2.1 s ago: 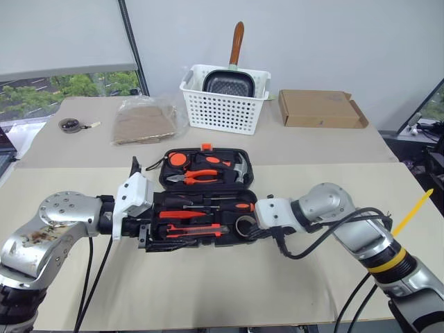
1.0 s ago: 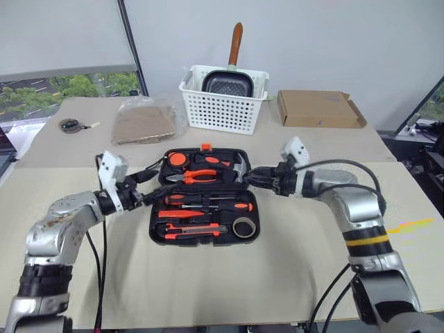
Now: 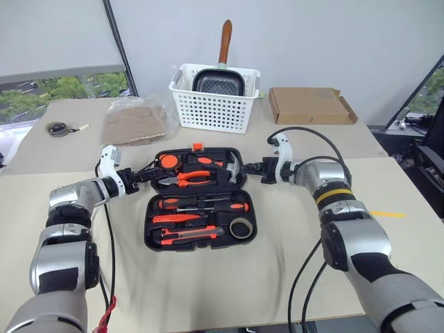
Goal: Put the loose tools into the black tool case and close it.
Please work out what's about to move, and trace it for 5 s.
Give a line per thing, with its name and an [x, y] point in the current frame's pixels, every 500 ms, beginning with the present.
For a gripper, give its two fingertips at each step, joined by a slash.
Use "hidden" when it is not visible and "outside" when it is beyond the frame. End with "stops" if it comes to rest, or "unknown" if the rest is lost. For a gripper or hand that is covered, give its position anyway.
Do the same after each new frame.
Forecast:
black tool case: [200, 199] [199, 198] [202, 196] [203, 187] [206, 198] [211, 208] [205, 194] [202, 187] [205, 189] stops
black tape roll: [241, 228] [239, 228] [244, 223] [243, 226] [247, 219] hidden hidden hidden hidden hidden hidden
left gripper: [173, 172]/[158, 169] [157, 170]/[154, 167] [155, 171]/[153, 168] [155, 162]/[152, 159] [153, 183]/[149, 180] [143, 210]/[131, 193] [179, 160]/[168, 147] [210, 182]/[204, 175] [217, 190]/[211, 178] [218, 192]/[212, 178] [220, 192]/[215, 177]
right gripper: [241, 170]/[243, 166] [241, 169]/[242, 165] [240, 166]/[242, 162] [252, 164]/[254, 160] [258, 175]/[261, 171] [273, 236]/[275, 218] [240, 220]/[245, 204] [239, 194]/[249, 182] [224, 211]/[236, 201] [220, 211]/[233, 204] [223, 211]/[229, 208]

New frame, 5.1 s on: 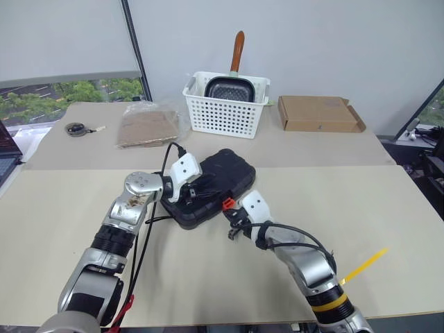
left gripper: [221, 191]/[215, 177] [221, 191]/[215, 177] [222, 191]/[216, 177] [223, 191]/[216, 177] [223, 191]/[217, 177] [224, 192]/[217, 177] [226, 193]/[218, 177] [229, 194]/[219, 177] [229, 194]/[220, 177] stops
right gripper: [223, 212]/[228, 209] [224, 211]/[233, 205] [225, 211]/[237, 202] [225, 210]/[237, 202] [225, 210]/[236, 202] [226, 210]/[236, 202] [224, 211]/[236, 200] [220, 214]/[236, 198] [219, 214]/[236, 199] [221, 214]/[238, 199] [223, 214]/[240, 200]

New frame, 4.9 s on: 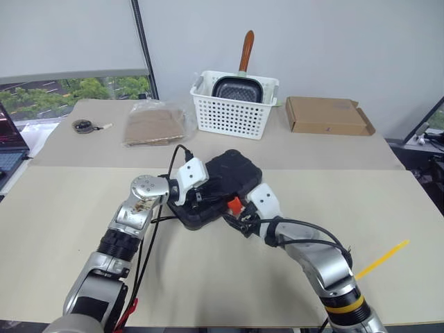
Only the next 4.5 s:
black tool case: [214, 189] [215, 189] [216, 190] [216, 190] [216, 190] [215, 190] [214, 190] [214, 190] [205, 191] [207, 189]
left gripper: [232, 194]/[223, 178] [234, 194]/[224, 178] [234, 195]/[225, 179] [234, 195]/[225, 179] [234, 195]/[224, 179] [233, 196]/[224, 180] [232, 196]/[223, 180] [231, 197]/[223, 181] [212, 196]/[203, 180] [149, 238]/[135, 229]
right gripper: [223, 214]/[240, 200] [225, 214]/[242, 200] [233, 208]/[250, 196] [239, 209]/[255, 196] [241, 212]/[247, 207] [235, 211]/[239, 209] [232, 208]/[237, 206] [228, 202]/[232, 199] [261, 205]/[264, 203] [289, 227]/[305, 207]

